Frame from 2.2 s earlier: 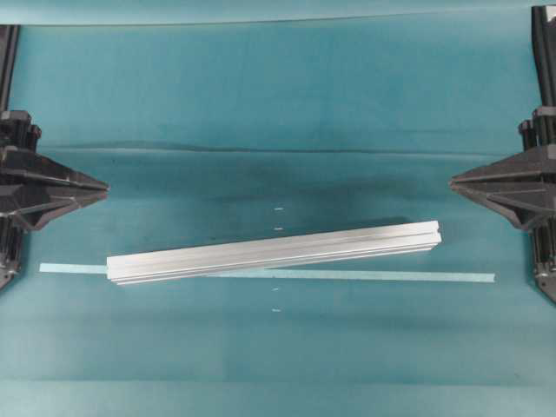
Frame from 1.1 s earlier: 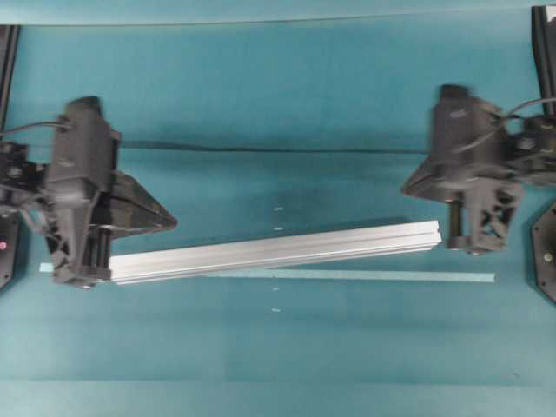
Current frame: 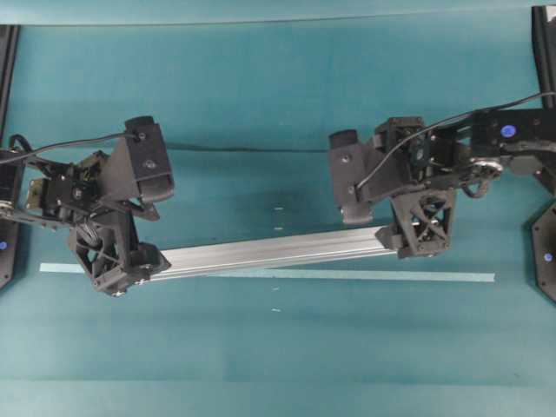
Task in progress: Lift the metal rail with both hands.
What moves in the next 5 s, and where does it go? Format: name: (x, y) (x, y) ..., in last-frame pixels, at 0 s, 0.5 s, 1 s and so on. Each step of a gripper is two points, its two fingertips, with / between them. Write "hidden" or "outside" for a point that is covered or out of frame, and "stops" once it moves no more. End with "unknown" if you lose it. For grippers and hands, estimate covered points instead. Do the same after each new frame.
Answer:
silver metal rail: (275, 252) (275, 252) (275, 252) (275, 252) (275, 252) (275, 252) (275, 249) (277, 238) (278, 219) (277, 199) (278, 183)
robot's left gripper: (166, 210)/(179, 269) (172, 219)/(183, 276) (182, 229)/(189, 284) (180, 236)/(185, 289) (181, 239)/(186, 291) (186, 258)/(187, 275) (186, 258)/(187, 275) (182, 248)/(183, 266) (173, 231)/(176, 251) (161, 209)/(165, 232) (152, 184)/(155, 208)
robot's right gripper: (378, 240)/(365, 182) (378, 250)/(366, 193) (374, 263)/(362, 209) (373, 268)/(363, 215) (372, 269)/(362, 217) (375, 256)/(371, 236) (376, 256)/(371, 236) (381, 241)/(377, 220) (397, 222)/(392, 198) (409, 196)/(403, 168) (418, 194)/(414, 166)

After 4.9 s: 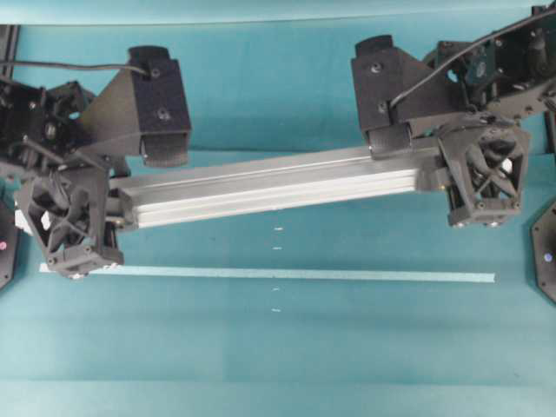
silver metal rail: (277, 183) (280, 181) (281, 171) (284, 177) (288, 209) (287, 229) (284, 238) (280, 248) (279, 252) stops
robot's left gripper: (150, 192)/(154, 217) (154, 163)/(156, 189) (156, 148)/(158, 174) (157, 153)/(159, 178) (175, 188)/(176, 209) (187, 210)/(187, 229) (185, 222)/(185, 240) (184, 232)/(185, 249) (188, 239)/(188, 257) stops
robot's right gripper: (415, 191)/(410, 162) (428, 213)/(427, 183) (432, 208)/(431, 178) (433, 213)/(432, 184) (407, 239)/(408, 214) (392, 255)/(392, 233) (377, 267)/(377, 246) (373, 273)/(372, 253) (376, 275)/(375, 255) (373, 276)/(373, 256) (370, 275)/(370, 255)

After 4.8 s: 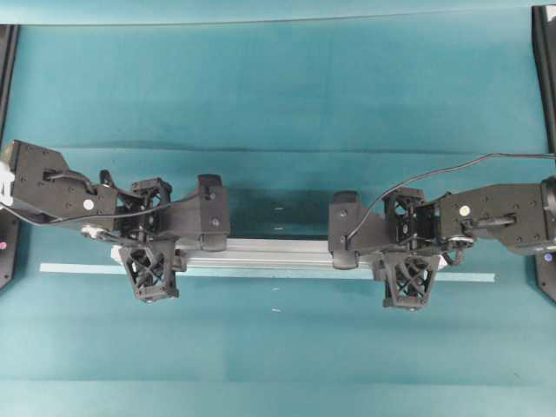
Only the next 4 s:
robot's left gripper: (188, 241)/(189, 259) (190, 229)/(193, 269) (188, 224)/(191, 274) (179, 197)/(179, 256) (163, 166)/(160, 234) (147, 152)/(141, 223) stops
robot's right gripper: (372, 276)/(371, 255) (370, 276)/(370, 254) (363, 286)/(363, 233) (378, 237)/(382, 177) (434, 210)/(435, 142) (459, 197)/(458, 125) (459, 197)/(458, 124) stops

